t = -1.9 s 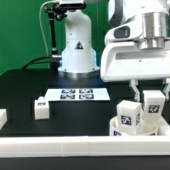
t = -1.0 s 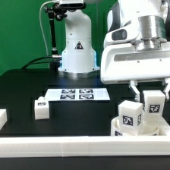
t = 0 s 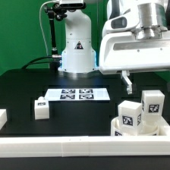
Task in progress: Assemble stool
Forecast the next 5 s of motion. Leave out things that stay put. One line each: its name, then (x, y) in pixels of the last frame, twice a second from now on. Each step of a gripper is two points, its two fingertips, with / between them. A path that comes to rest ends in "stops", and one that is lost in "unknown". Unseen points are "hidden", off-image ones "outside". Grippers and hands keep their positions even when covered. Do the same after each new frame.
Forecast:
white stool leg: (130, 119) (130, 119) (130, 119) (130, 119) (130, 119) (130, 119) (130, 119) (129, 119) (127, 118) (126, 118) (125, 118)
gripper: (137, 93)/(168, 91) (135, 91)/(168, 89) (136, 94)/(168, 92) (135, 94)/(167, 92) (142, 98)/(168, 96) (144, 98)/(160, 97) (144, 97)/(161, 97) (143, 97)/(159, 98) (144, 97)/(157, 99) (150, 96)/(158, 100) (152, 97)/(155, 101)

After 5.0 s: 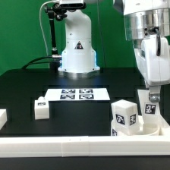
gripper: (152, 97)/(155, 101) (152, 92)/(160, 99) (152, 88)/(164, 94) (146, 88)/outside (142, 88)/outside (138, 89)/outside (134, 93)/(163, 89) (140, 96)/(158, 90) (149, 97)/(155, 91) (152, 98)/(152, 93) (151, 97)/(152, 94)

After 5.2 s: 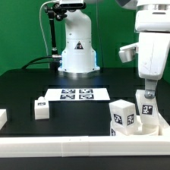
white stool leg: (148, 108) (146, 109) (147, 109) (149, 109) (151, 110) (153, 110) (155, 111) (156, 111) stops
white stool leg: (124, 118) (121, 117) (120, 117) (120, 117) (121, 117) stops
gripper: (150, 97)/(151, 94) (143, 97)/(153, 95) (141, 96)/(156, 95) (141, 96)/(158, 96) (144, 95)/(161, 97) (147, 94)/(161, 97) (149, 94)/(159, 98) (153, 95)/(156, 99) (155, 92)/(157, 100) (158, 86)/outside (151, 88)/outside

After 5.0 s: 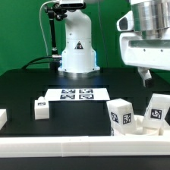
white stool leg: (156, 112) (156, 112) (156, 112) (156, 112) (156, 112) (156, 112) (156, 113) (155, 114) (154, 115) (153, 115) (150, 116)
white stool leg: (122, 117) (122, 117) (122, 117) (122, 117) (122, 117) (122, 117) (120, 116) (119, 115) (118, 114) stops
gripper: (151, 88)/outside (147, 92)/outside (144, 94)/outside (141, 99)/(168, 93) (142, 100)/(163, 94) (148, 105)/(156, 97) (147, 106)/(152, 99) (147, 105)/(151, 100) (144, 105)/(153, 101) (142, 104)/(156, 103) (139, 104)/(157, 104)

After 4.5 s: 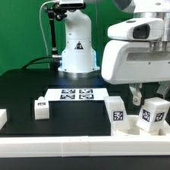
white stool leg: (153, 115) (150, 116) (148, 116) (148, 115) (147, 115) stops
gripper: (142, 104)/(156, 103) (139, 104)/(157, 104) (141, 103)/(159, 105) (145, 102)/(159, 105) (150, 101)/(158, 106) (155, 102)/(157, 107) (156, 102)/(154, 107) (152, 94)/(156, 102) (145, 93)/(164, 99) (140, 93)/outside (136, 94)/outside

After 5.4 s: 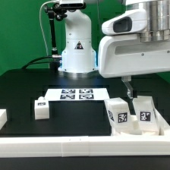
white stool leg: (146, 115) (146, 115) (146, 115) (146, 115) (145, 115) (143, 114) (140, 114) (141, 114) (143, 114) (146, 114) (148, 115)
white stool leg: (119, 116) (119, 116) (119, 116) (119, 116) (118, 114) (114, 112) (111, 112) (110, 112) (112, 111) (114, 110) (115, 111)
round white stool seat: (135, 128) (135, 128) (135, 128) (135, 128) (134, 128) (132, 128) (130, 127) (130, 127) (131, 127) (134, 126) (134, 127)
gripper: (137, 97)/(168, 93) (136, 100)/(163, 94) (142, 103)/(156, 97) (146, 109)/(153, 102) (146, 109)/(152, 104) (141, 109)/(151, 105) (132, 108)/(149, 106) (132, 107)/(150, 107) (134, 106)/(151, 108) (138, 105)/(151, 109) (144, 105)/(151, 110)

